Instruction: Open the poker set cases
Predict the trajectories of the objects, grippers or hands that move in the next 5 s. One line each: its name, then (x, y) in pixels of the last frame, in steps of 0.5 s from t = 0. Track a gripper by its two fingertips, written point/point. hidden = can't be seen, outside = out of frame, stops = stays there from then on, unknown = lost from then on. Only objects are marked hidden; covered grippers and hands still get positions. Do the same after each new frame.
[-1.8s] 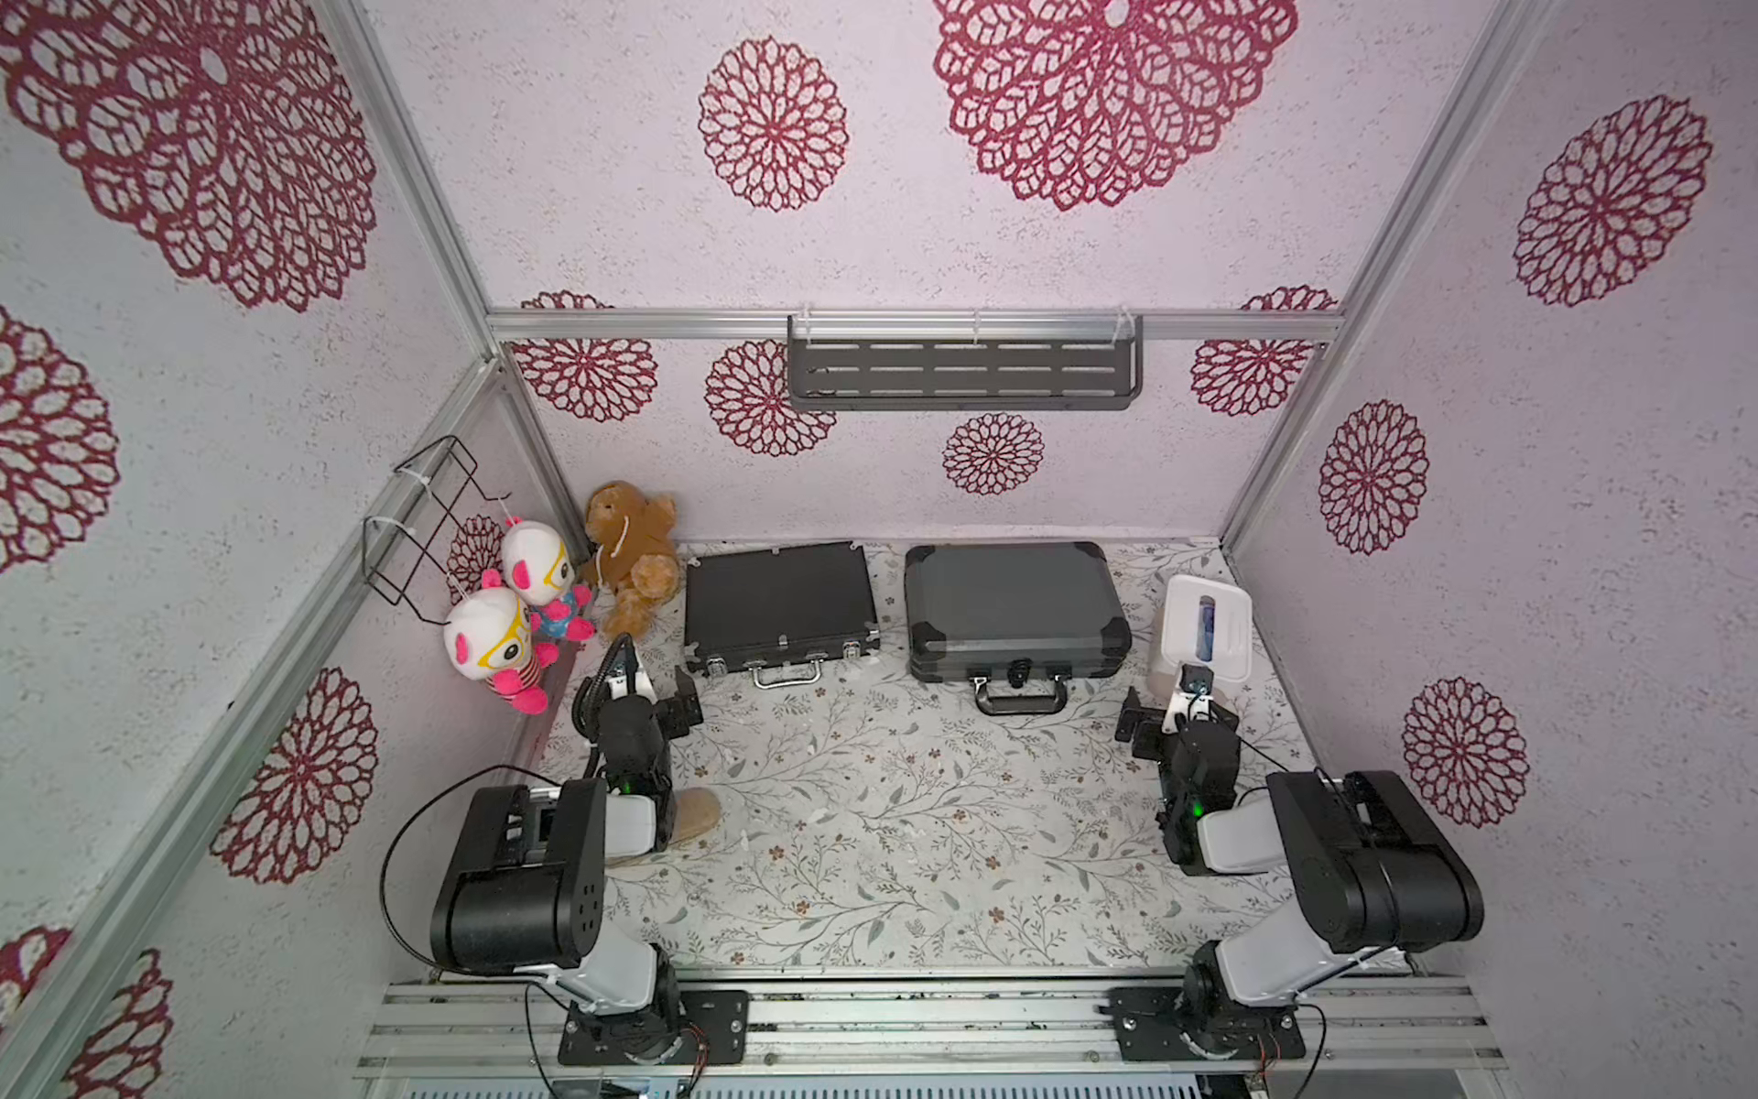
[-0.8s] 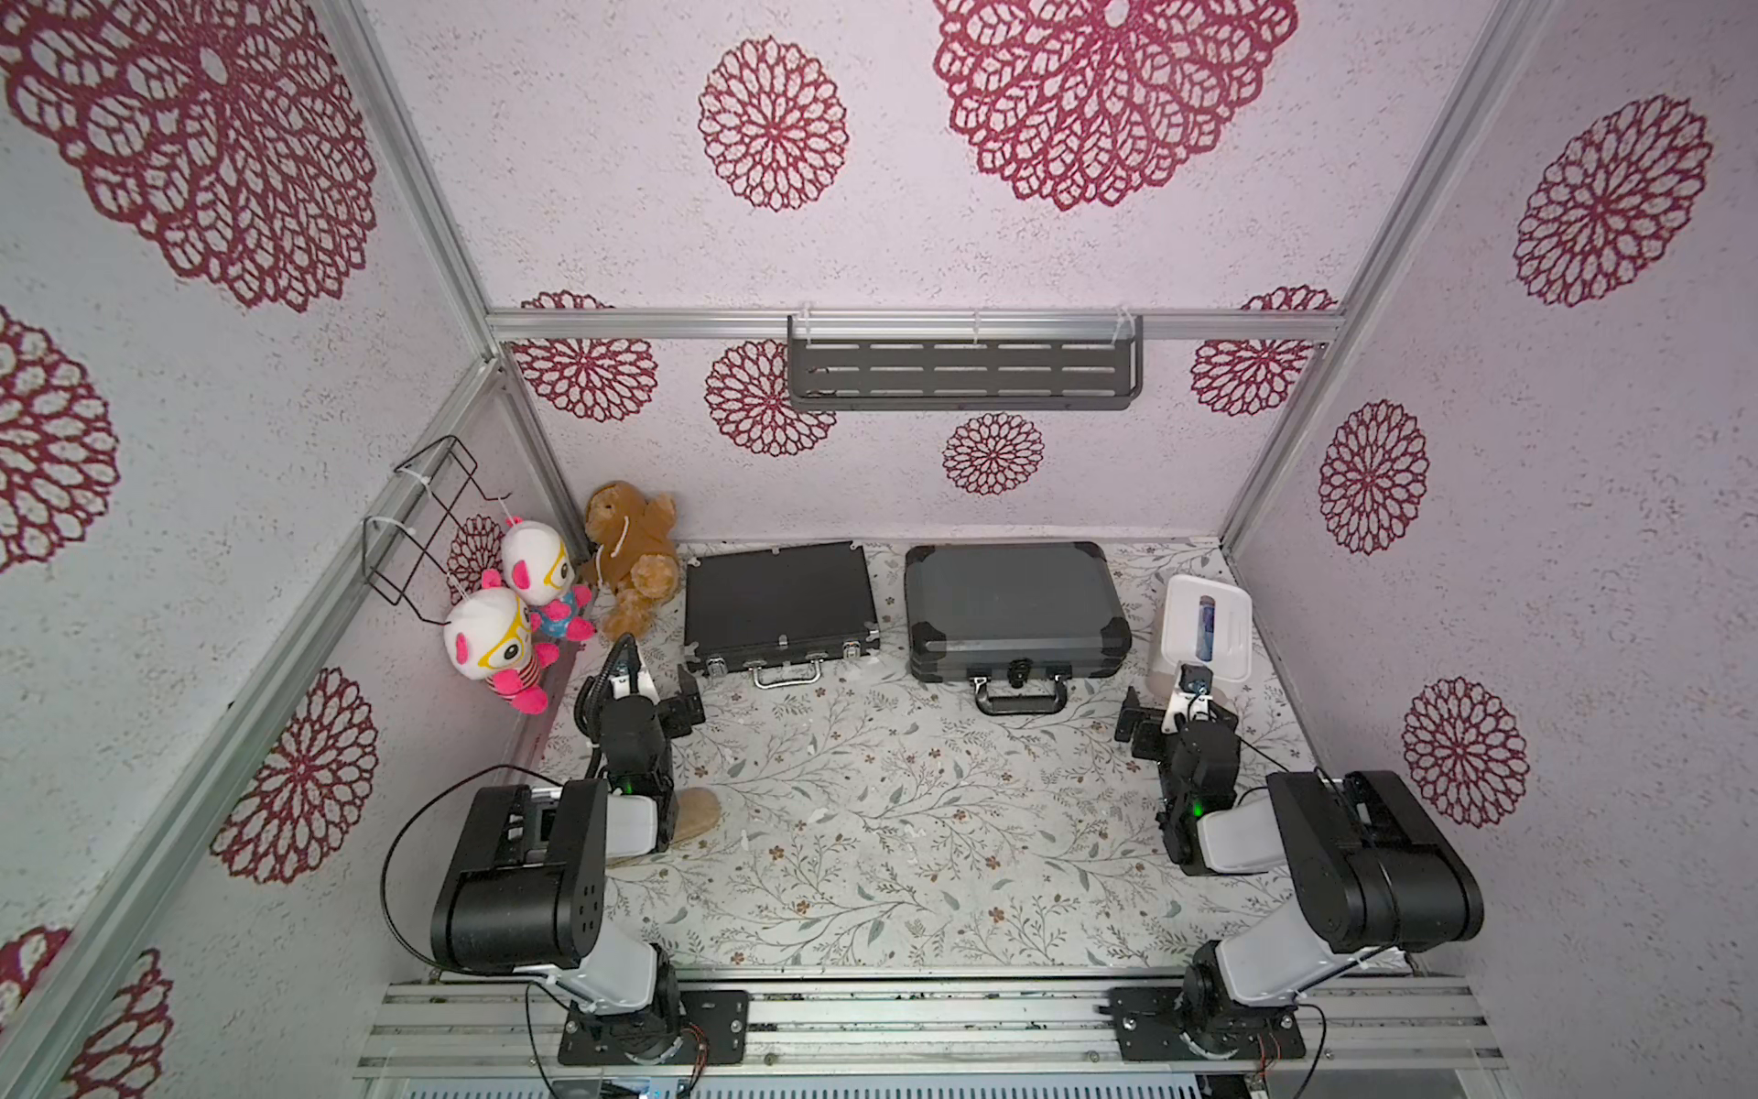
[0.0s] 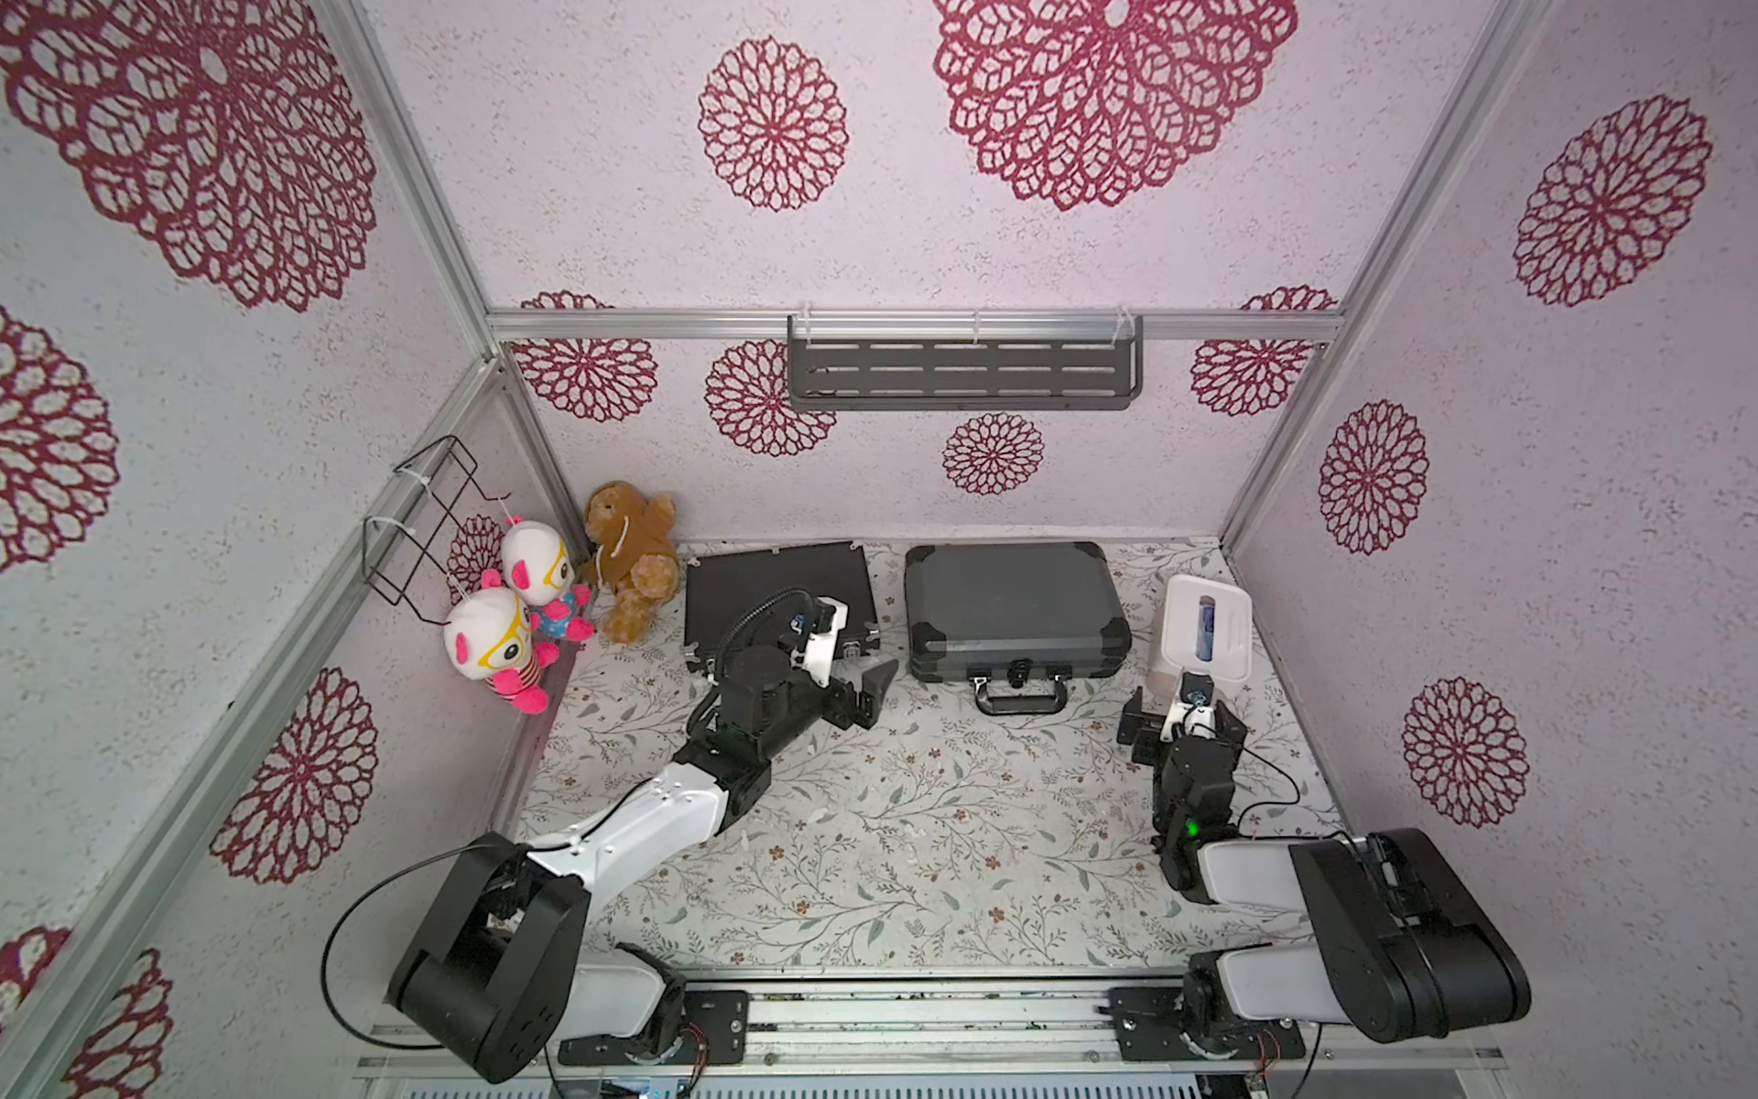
robot's left gripper: (833, 633)/(893, 661) (842, 642)/(900, 659) (835, 659)/(893, 673) (800, 660)/(863, 663) (729, 690)/(789, 665) (697, 701)/(758, 667) (745, 690)/(803, 668) (760, 679)/(816, 661) stops
robot's right gripper: (1139, 692)/(1214, 705) (1168, 680)/(1245, 706) (1189, 694)/(1254, 742) (1132, 714)/(1195, 752) (1069, 713)/(1108, 740) (1042, 682)/(1081, 708) (1029, 683)/(1061, 705) (1040, 686)/(1058, 706) (1044, 686)/(1059, 706) (1047, 686)/(1056, 703) (1038, 675)/(1045, 692)

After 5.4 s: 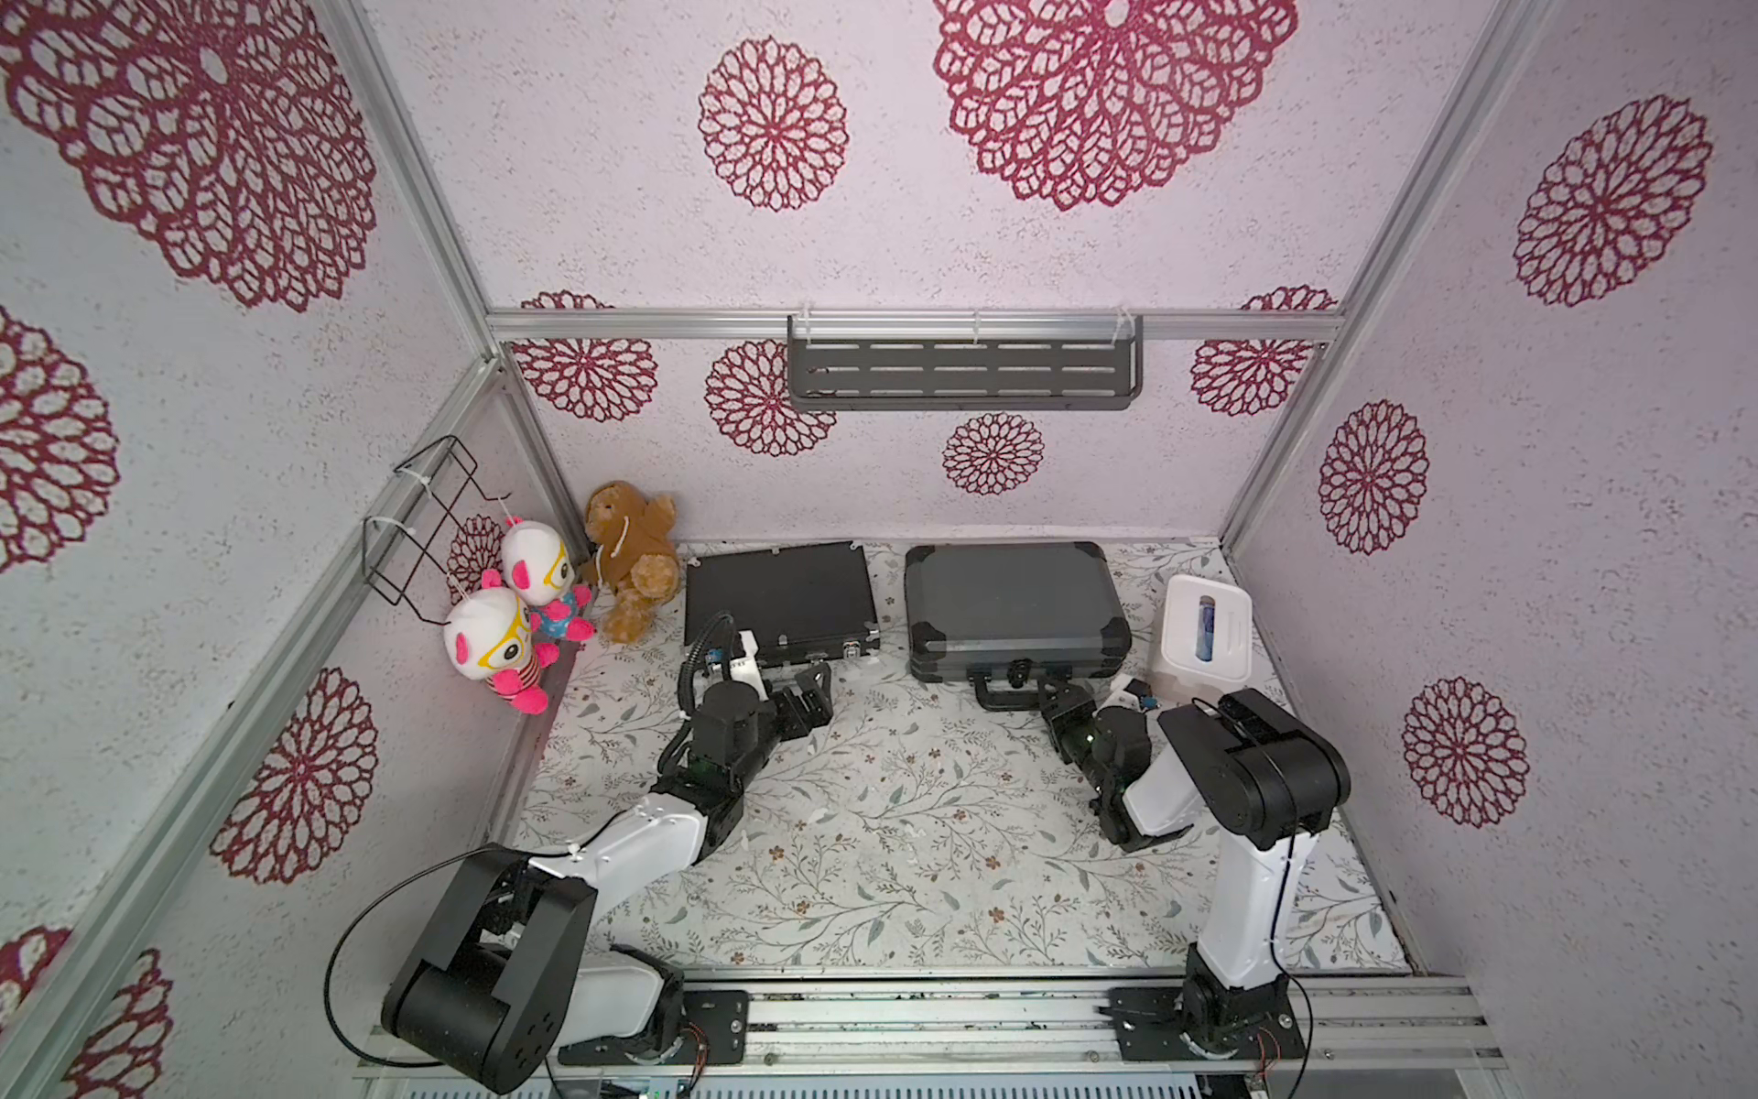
robot's left gripper: (770, 683)/(825, 668) (771, 684)/(826, 668) (739, 692)/(795, 667) (681, 698)/(735, 661) (911, 605)/(972, 627) (946, 652)/(976, 702) (956, 643)/(977, 699) (965, 643)/(983, 689) (969, 660)/(976, 681) stops
robot's right gripper: (1041, 680)/(1047, 699) (1047, 685)/(1052, 701) (1048, 684)/(1050, 695) (1031, 664)/(1035, 675) stops

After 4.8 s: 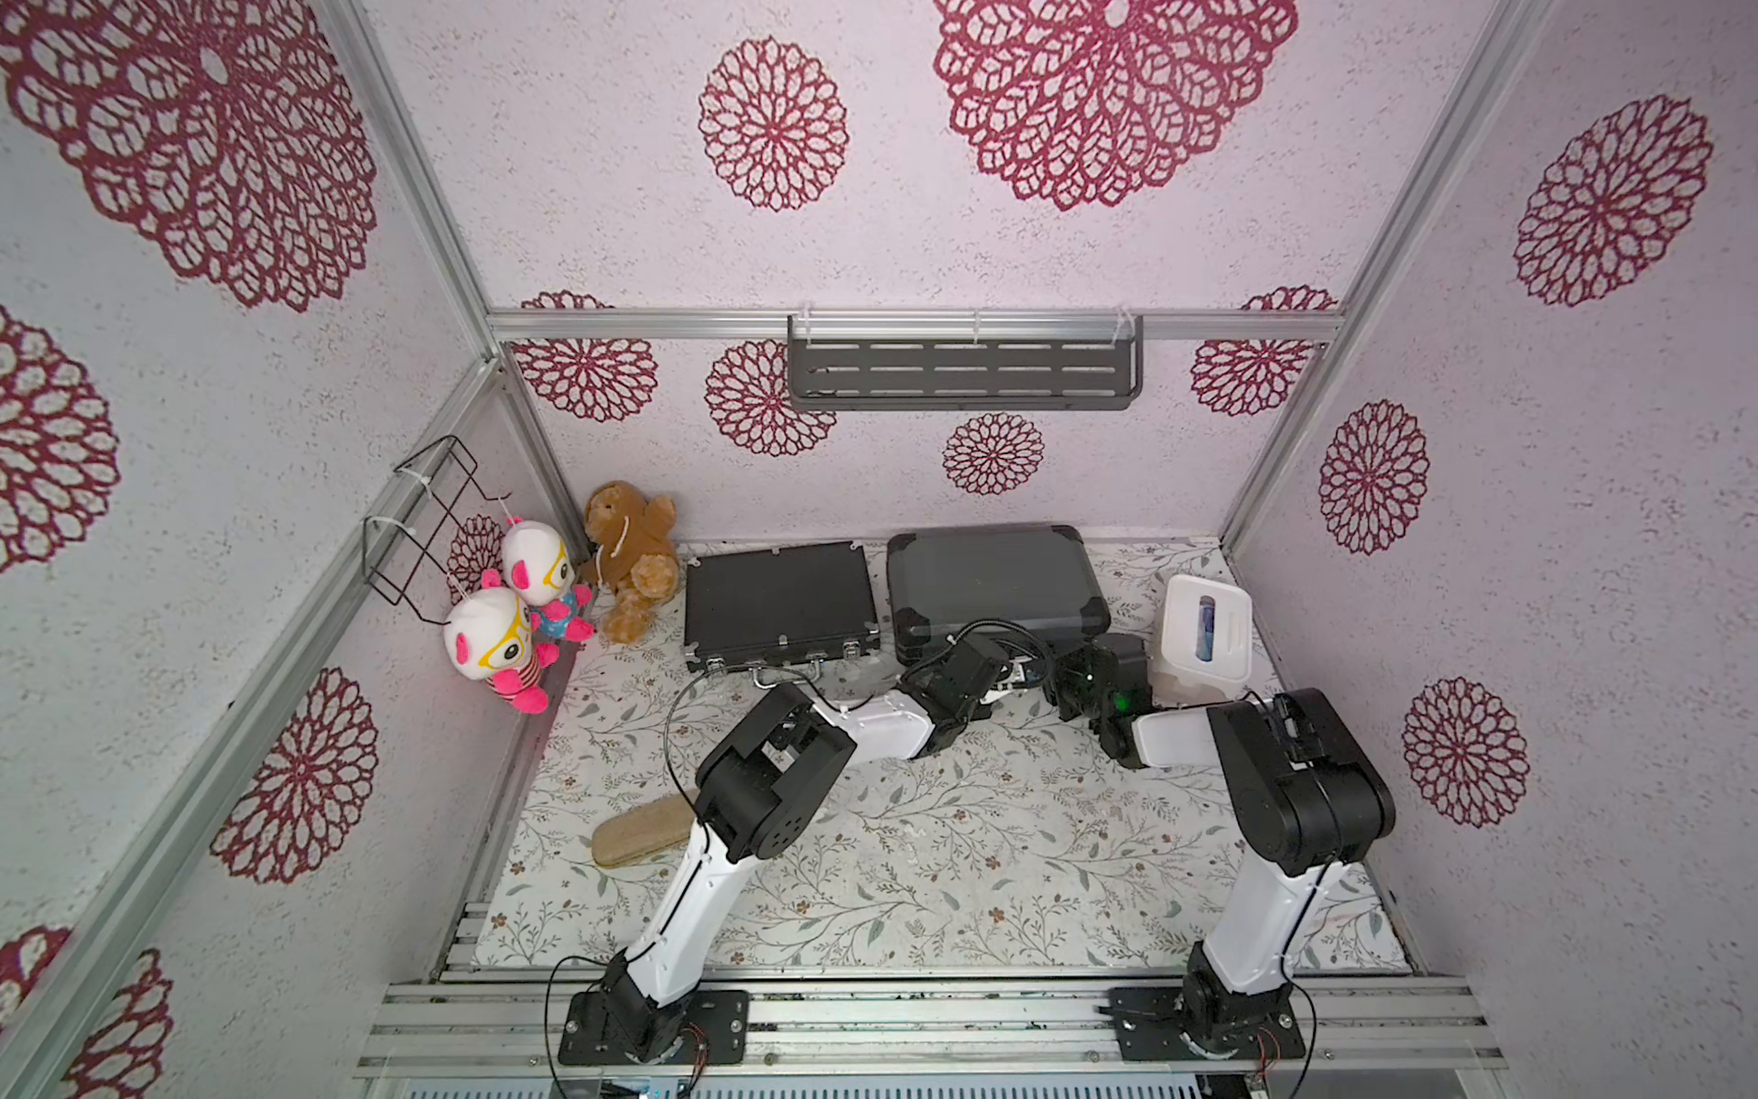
robot's left gripper: (974, 661)/(977, 672) (986, 670)/(990, 681) (992, 671)/(998, 681) (1000, 678)/(1007, 688) (1004, 678)/(1013, 687) (1015, 668)/(1024, 675) (1018, 663)/(1028, 671) (1022, 661)/(1032, 668) (1024, 660)/(1033, 667) stops
robot's right gripper: (1034, 652)/(1036, 664) (1046, 653)/(1054, 672) (1077, 656)/(1093, 672) (1050, 731)/(1064, 746) (1061, 715)/(1073, 733) (1050, 700)/(1058, 724) (1050, 692)/(1049, 718) (1051, 659)/(1048, 683) (1051, 658)/(1047, 683) (1052, 649)/(1048, 673) (1056, 646)/(1052, 668)

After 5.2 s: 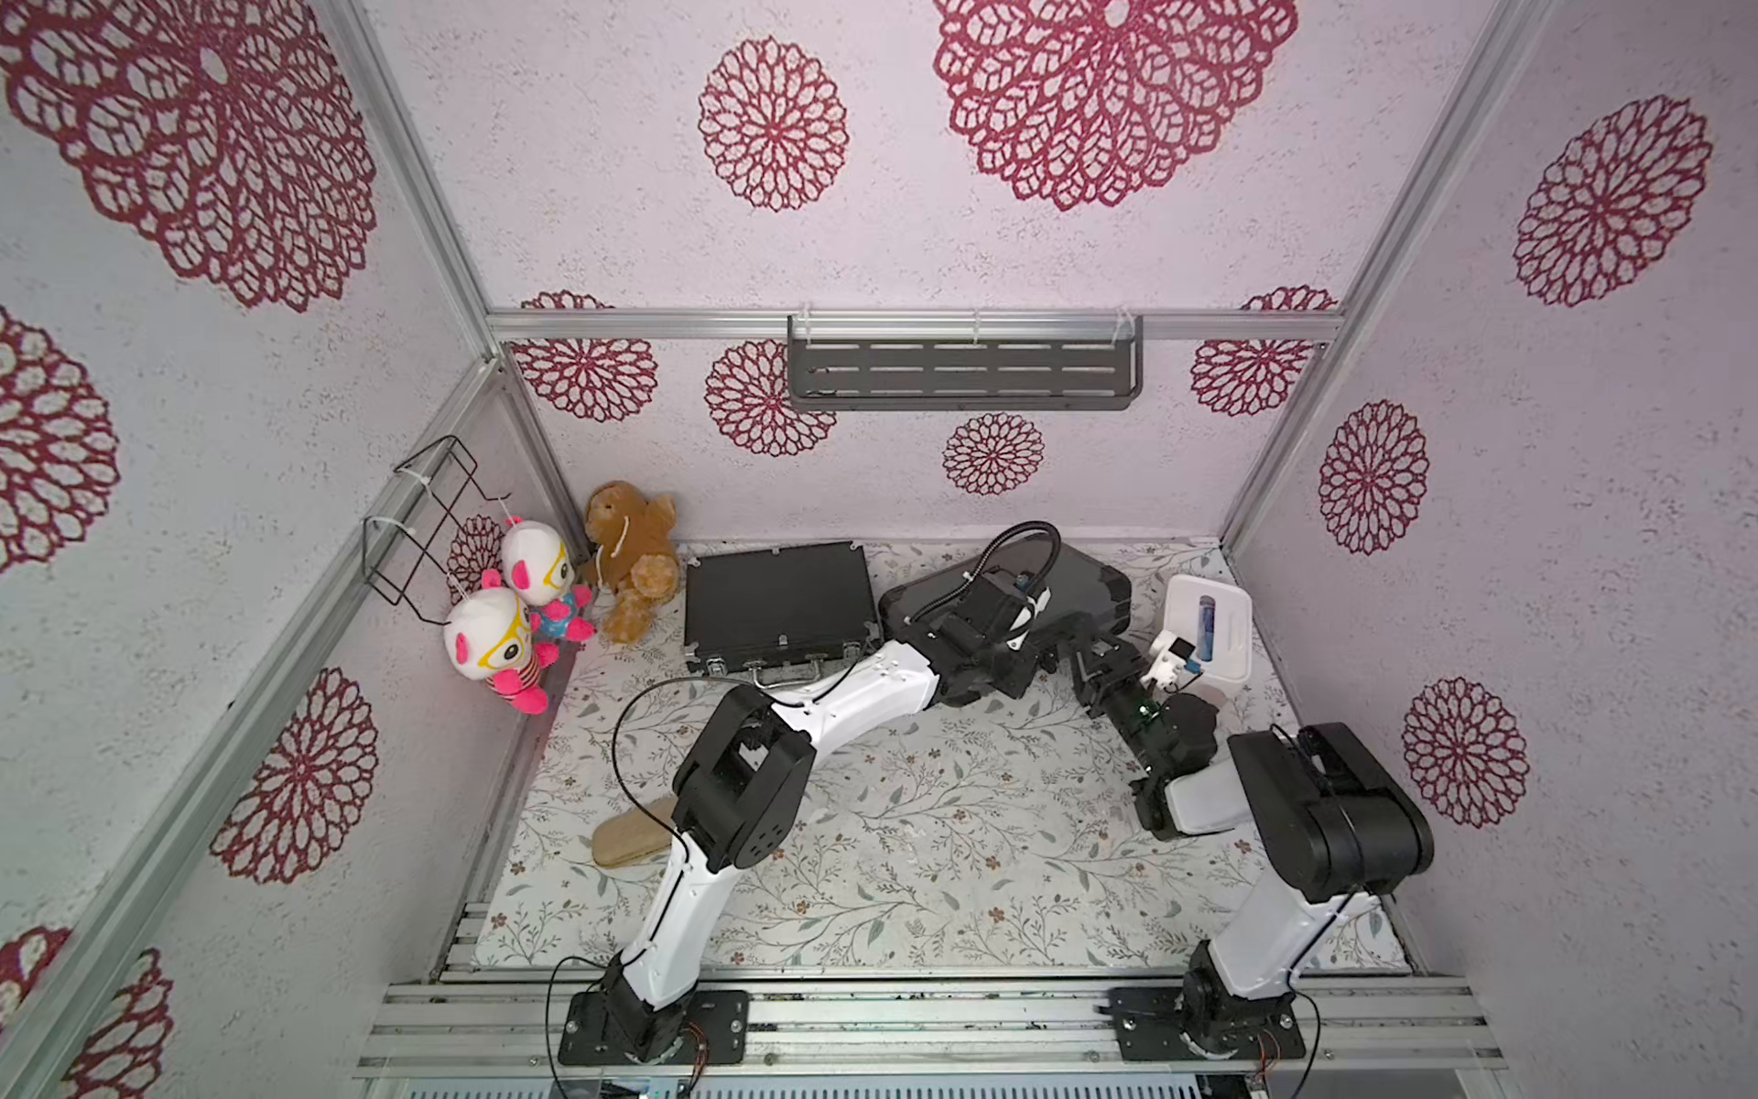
grey poker case with black corners: (1005, 604) (1005, 607) (1005, 604) (1005, 604) (1005, 604) (1005, 604) (1005, 604) (1005, 607) (1005, 618) (1005, 639) (1005, 655)
robot's left gripper: (1026, 654)/(1036, 659) (1024, 658)/(1035, 664) (1029, 648)/(1041, 653) (1030, 648)/(1042, 652) (1031, 647)/(1042, 651) (1032, 644)/(1044, 648) (1032, 641)/(1043, 646) (1032, 640)/(1044, 644) (1027, 663)/(1038, 668) (1013, 709)/(1024, 717) (1011, 737)/(1021, 746)
robot's right gripper: (1077, 625)/(1071, 644) (1088, 630)/(1086, 652) (1076, 661)/(1073, 686) (1063, 644)/(1058, 667) (1059, 646)/(1054, 664) (1062, 640)/(1059, 658) (1064, 637)/(1061, 656) (1068, 632)/(1064, 650) (1096, 604)/(1099, 624) (1112, 688)/(1144, 714) (1112, 740)/(1154, 762)

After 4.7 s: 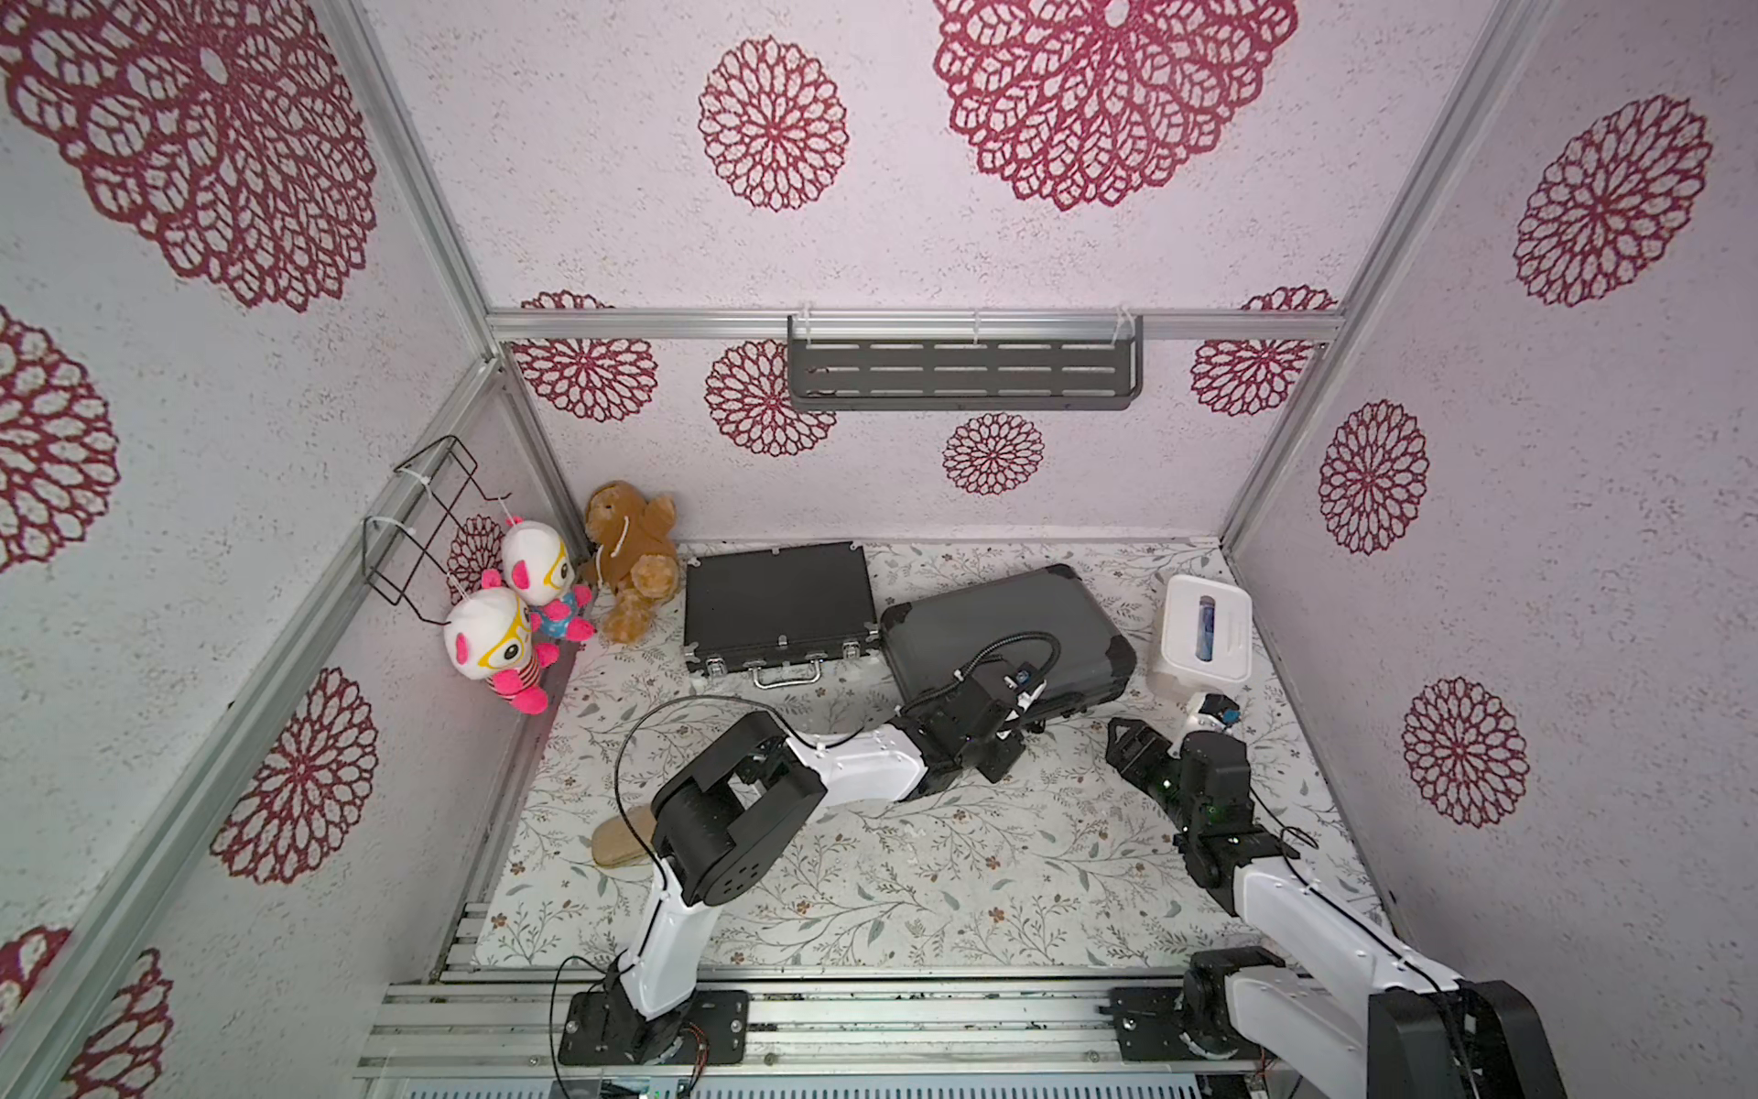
robot's left gripper: (1008, 724)/(1017, 733) (1012, 741)/(1021, 751) (1009, 742)/(1019, 752) (1007, 746)/(1017, 756) (993, 750)/(1014, 768) (923, 709)/(974, 724) (845, 702)/(901, 692) (865, 692)/(919, 678) (891, 671)/(938, 656) (903, 639)/(952, 630) (896, 666)/(948, 666)
robot's right gripper: (1111, 723)/(1147, 748) (1102, 736)/(1146, 755) (1072, 714)/(1096, 747) (1064, 707)/(1079, 744) (1058, 723)/(1072, 757) (1065, 743)/(1080, 777) (1071, 657)/(1119, 682) (1063, 602)/(1116, 621) (1054, 625)/(1103, 640) (1070, 650)/(1118, 668) (1075, 696)/(1130, 713)

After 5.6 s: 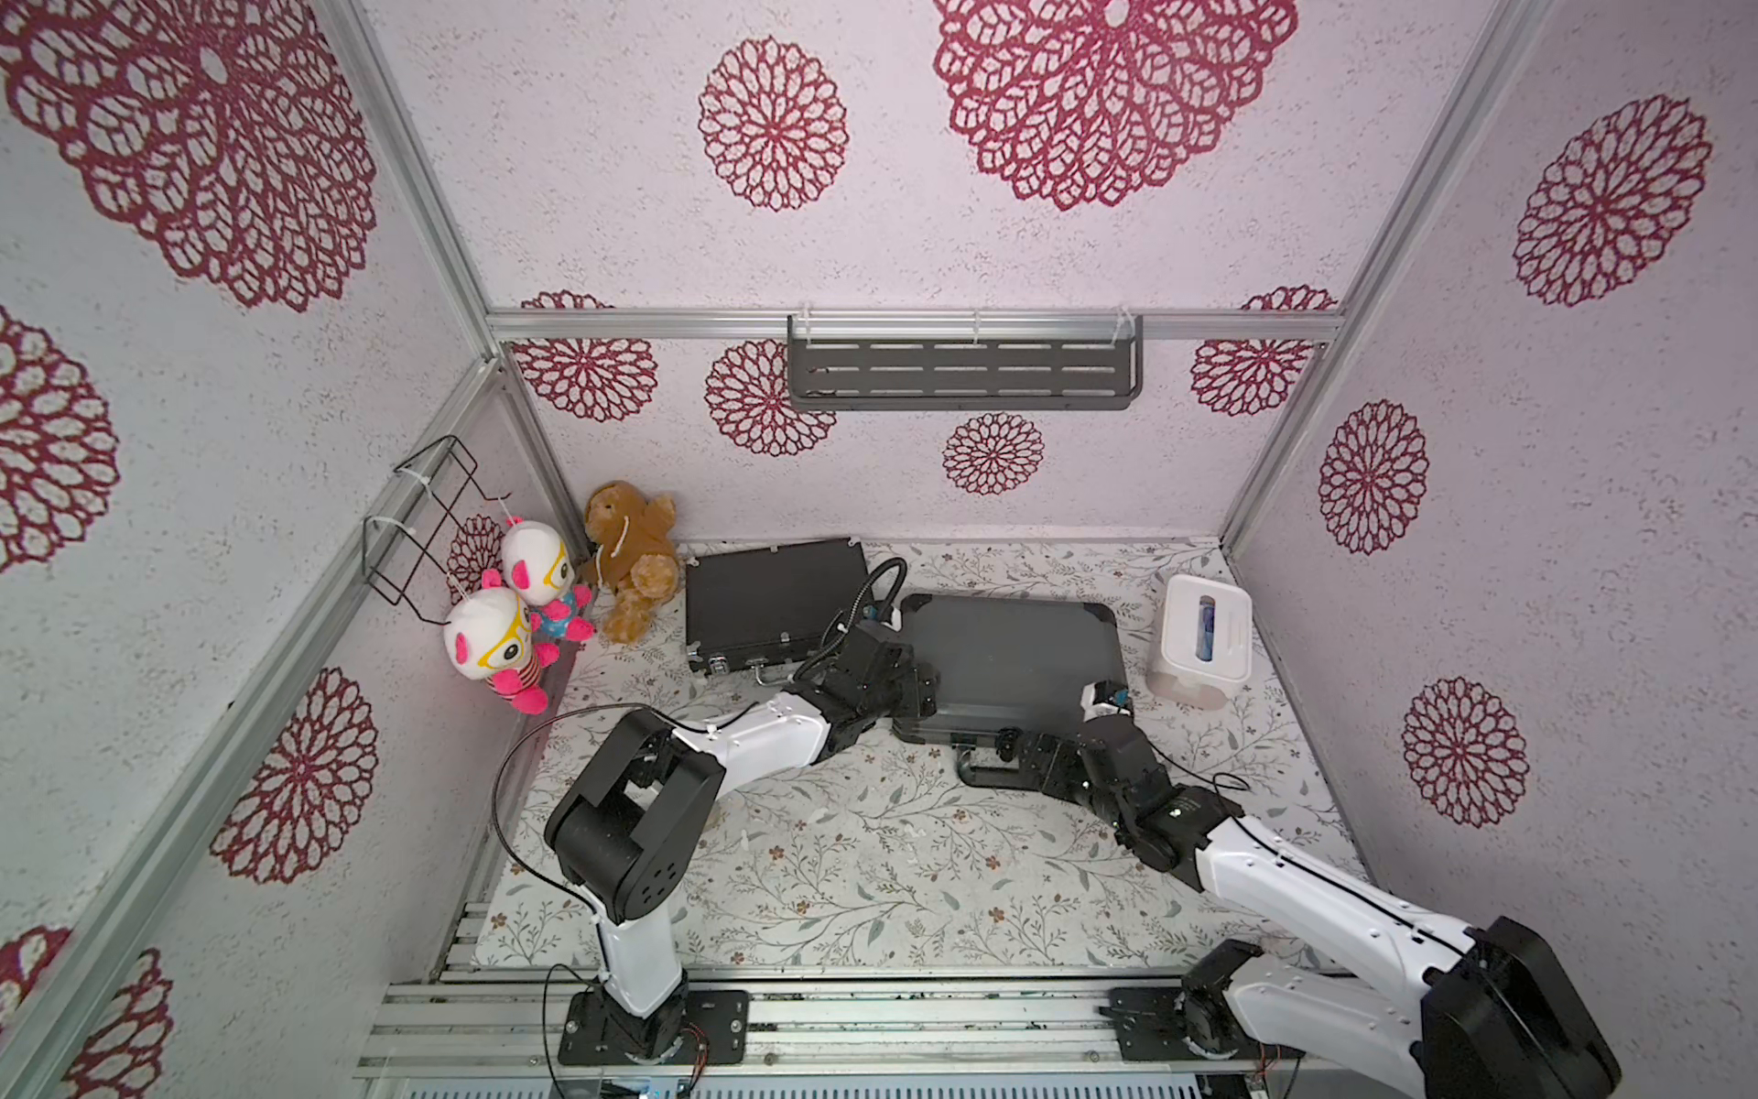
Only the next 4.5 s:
robot's right gripper: (1019, 746)/(1073, 763) (969, 730)/(1027, 741) (969, 723)/(1028, 733) (955, 734)/(1016, 738) (942, 754)/(1004, 754) (960, 756)/(1025, 761) (963, 728)/(1028, 737) (957, 728)/(1023, 736) stops

